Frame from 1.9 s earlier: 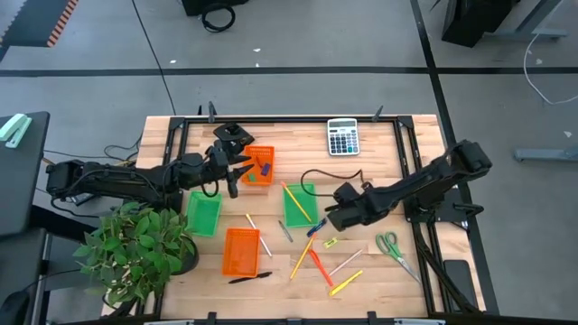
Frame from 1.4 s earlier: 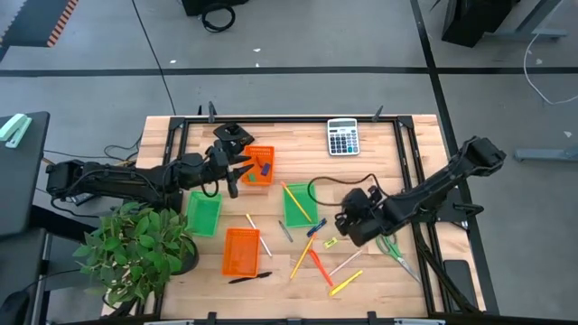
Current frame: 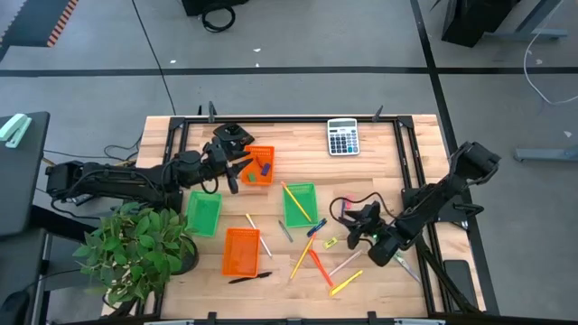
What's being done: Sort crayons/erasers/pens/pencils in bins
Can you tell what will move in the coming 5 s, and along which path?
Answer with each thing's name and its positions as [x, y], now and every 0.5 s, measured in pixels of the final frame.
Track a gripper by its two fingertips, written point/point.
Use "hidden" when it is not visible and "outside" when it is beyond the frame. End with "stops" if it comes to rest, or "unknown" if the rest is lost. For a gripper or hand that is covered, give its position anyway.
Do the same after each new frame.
blue crayon: [343, 209] [343, 209] [343, 209] [343, 208] [342, 208] [336, 207] [329, 206] [322, 205] [282, 225] [248, 242] [244, 244]
robot's left gripper: [250, 153]/[253, 159] [250, 155]/[253, 160] [250, 155]/[253, 160] [250, 155]/[253, 160] [250, 155]/[253, 160] [250, 155]/[253, 160] [250, 154]/[253, 160] [250, 153]/[253, 159] [250, 155]/[253, 161] [251, 167]/[253, 173] [252, 168]/[253, 174]
robot's right gripper: [339, 218]/[343, 212] [333, 219]/[339, 215] [339, 217]/[346, 211] [341, 217]/[347, 212] [341, 216]/[347, 210] [343, 214]/[345, 212] [342, 209]/[343, 208] [328, 207]/[329, 205] [288, 217]/[289, 215] [250, 245]/[249, 243] [249, 246]/[249, 243]

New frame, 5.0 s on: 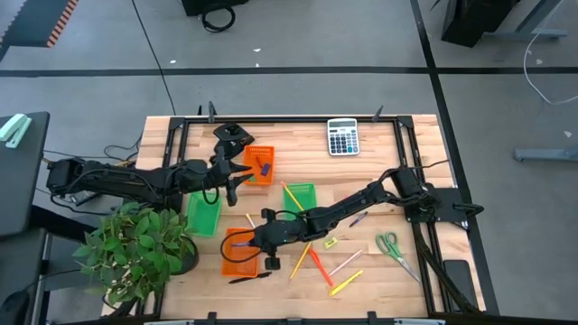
gray crayon: hidden hidden [285, 231] [285, 231] [285, 231] [285, 231] [284, 232] [283, 234] [282, 242] [278, 247] [276, 246]
robot's right gripper: [249, 246]/[249, 243] [250, 249]/[249, 241] [264, 248]/[265, 241] [278, 249]/[282, 242] [292, 246]/[296, 240] [288, 240]/[292, 234] [288, 239]/[292, 233] [291, 240]/[291, 239] [288, 251]/[289, 250] stops

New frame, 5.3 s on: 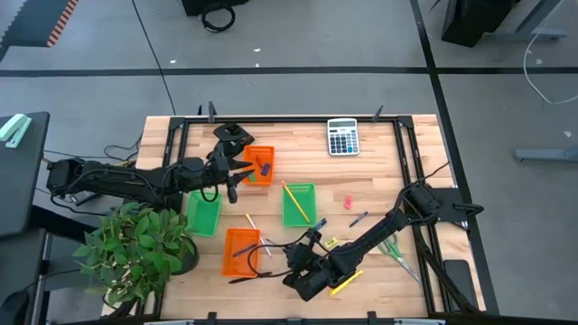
gray crayon: [275, 246] [251, 252] [244, 252] [245, 248] [243, 246] stops
robot's right gripper: [284, 250]/[285, 248] [260, 254]/[260, 252] [252, 253]/[252, 251] [252, 246]/[251, 243] [253, 246]/[251, 240] [280, 231]/[280, 224] [324, 214]/[327, 209] [346, 210]/[350, 206] [360, 216]/[364, 213] [372, 209]/[377, 207] [370, 209]/[375, 207]

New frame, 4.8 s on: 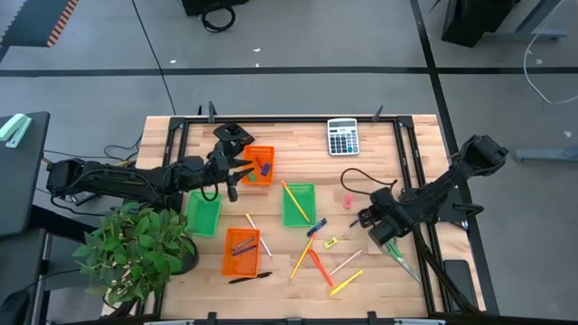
dark blue-gray crayon: [359, 219] [352, 223] [345, 228] stops
robot's right gripper: [371, 207]/[376, 205] [363, 218]/[368, 216] [352, 232]/[356, 228] [345, 227]/[347, 222] [349, 225]/[350, 220] [351, 228]/[352, 222] [350, 229]/[350, 223] [345, 230]/[346, 224] [344, 228]/[344, 222] [344, 231]/[344, 226] [347, 231]/[347, 227]

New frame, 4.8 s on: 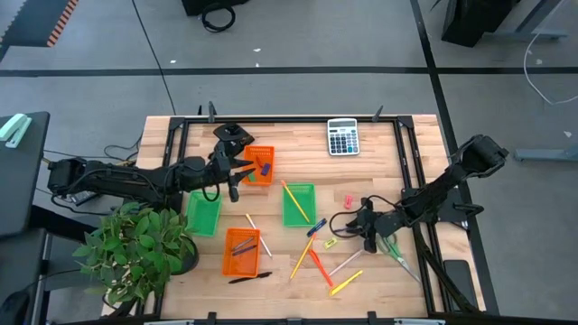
dark blue-gray crayon: [345, 229] [342, 229] [331, 230] [306, 232] [268, 246] [247, 250] [244, 251] [247, 252] stops
robot's left gripper: [253, 163]/[255, 169] [253, 163]/[255, 169] [253, 163]/[255, 169] [254, 163]/[256, 169] [254, 164]/[256, 170] [255, 170]/[257, 176] [256, 175]/[257, 181] [256, 182]/[257, 188] [255, 192]/[256, 198] [254, 188]/[255, 194] [256, 170]/[257, 176]
robot's right gripper: [347, 232]/[346, 226] [346, 230]/[346, 228] [333, 234]/[332, 232] [311, 233]/[310, 231] [270, 245]/[269, 243] [247, 255]/[246, 253] [250, 247]/[249, 245] [248, 247]/[246, 244] [249, 246]/[246, 239] [271, 220]/[269, 214] [298, 176]/[298, 171]

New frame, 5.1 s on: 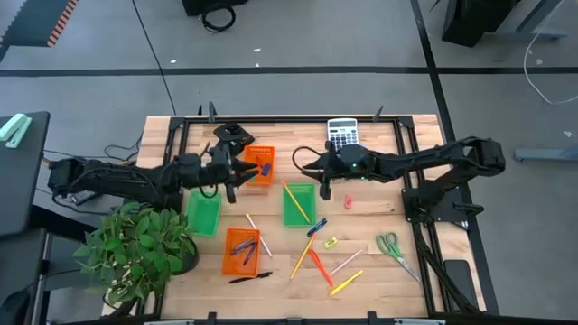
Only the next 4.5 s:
robot's left gripper: [258, 166]/[259, 172] [276, 120]/[279, 126] [297, 147]/[299, 152] [307, 204]/[308, 210] [310, 200]/[311, 207] [307, 199]/[309, 205] [304, 186]/[306, 193] [302, 184]/[303, 190] stops
robot's right gripper: [301, 173]/[301, 169] [310, 161]/[311, 157] [315, 156]/[317, 152] [326, 183]/[328, 180] [333, 171]/[336, 167] [321, 160]/[323, 156] [337, 193]/[340, 187] [347, 203]/[350, 194] [348, 206]/[351, 198] [347, 208]/[350, 200]

